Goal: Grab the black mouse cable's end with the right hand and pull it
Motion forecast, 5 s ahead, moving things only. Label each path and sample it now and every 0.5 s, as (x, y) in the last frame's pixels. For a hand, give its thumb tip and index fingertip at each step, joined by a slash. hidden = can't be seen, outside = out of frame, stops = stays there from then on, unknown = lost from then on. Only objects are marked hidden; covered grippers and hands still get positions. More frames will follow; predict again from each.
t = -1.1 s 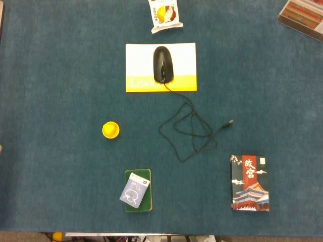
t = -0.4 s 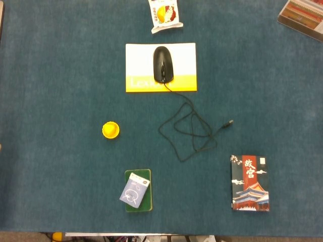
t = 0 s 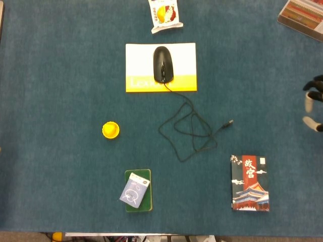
black mouse cable: (191, 127) (191, 127) (191, 127) (191, 127) (191, 127) (191, 127) (191, 127) (191, 128) (192, 128) (196, 122) (200, 113)
right robot hand: (304, 118)/(308, 111) (269, 112)/(270, 106) (242, 124)/(237, 116) (234, 126)/(229, 120) (230, 129)/(224, 117) (228, 129)/(223, 117) (231, 127)/(226, 122) (232, 129)/(227, 124) (233, 127)/(230, 124) (239, 108)/(236, 104) (248, 89)/(246, 84)

